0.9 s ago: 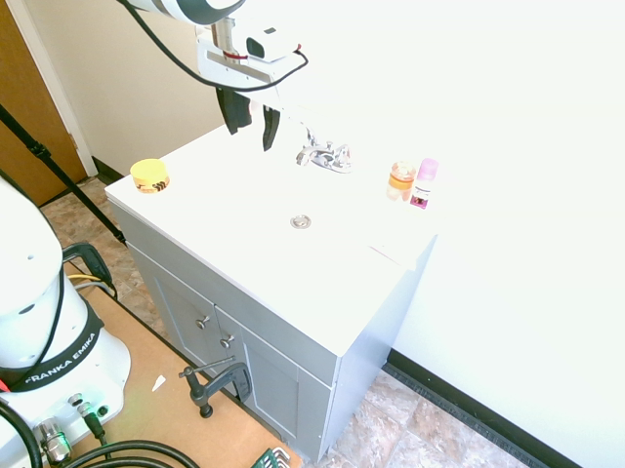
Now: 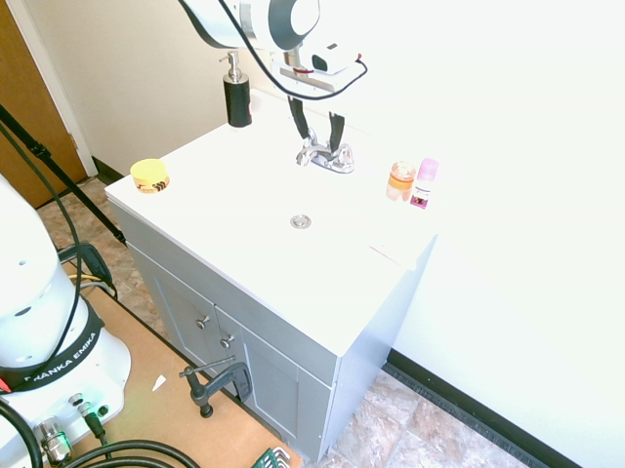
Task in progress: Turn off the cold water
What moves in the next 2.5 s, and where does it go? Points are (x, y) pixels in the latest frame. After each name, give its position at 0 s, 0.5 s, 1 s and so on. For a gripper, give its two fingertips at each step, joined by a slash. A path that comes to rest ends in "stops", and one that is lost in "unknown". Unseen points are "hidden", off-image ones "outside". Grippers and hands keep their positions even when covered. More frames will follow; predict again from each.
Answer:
gripper: (336, 140)/(310, 128) (355, 154)/(330, 143) (363, 162)/(338, 151) (375, 163)/(349, 153) (388, 163)/(363, 154) (361, 146)/(337, 133)

